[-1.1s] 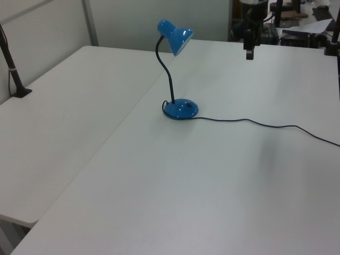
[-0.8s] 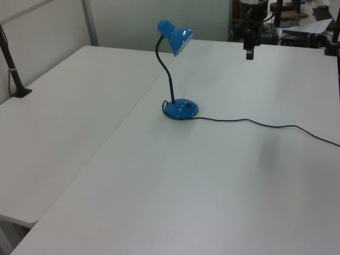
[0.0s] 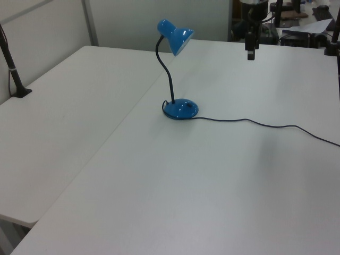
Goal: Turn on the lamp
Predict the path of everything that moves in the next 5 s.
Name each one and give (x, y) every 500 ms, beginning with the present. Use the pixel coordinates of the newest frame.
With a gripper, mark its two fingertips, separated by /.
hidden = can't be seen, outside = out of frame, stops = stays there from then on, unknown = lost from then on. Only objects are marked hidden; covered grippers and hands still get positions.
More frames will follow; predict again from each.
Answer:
gripper: (255, 49)/(251, 59) (252, 57)/(252, 57) (230, 75)/(230, 75) (211, 93)/(211, 93) (198, 103)/(198, 103) (190, 99)/(190, 99) (189, 102)/(189, 102) (189, 103)/(189, 103) (187, 101)/(187, 101) (196, 95)/(196, 95) (230, 76)/(229, 77)

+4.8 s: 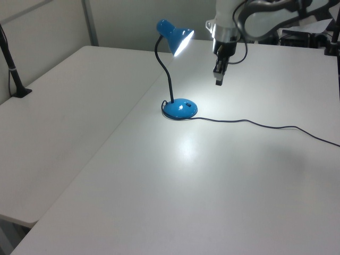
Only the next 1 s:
gripper: (219, 84)/(219, 85) (251, 61)/(249, 67) (255, 49)/(250, 62)

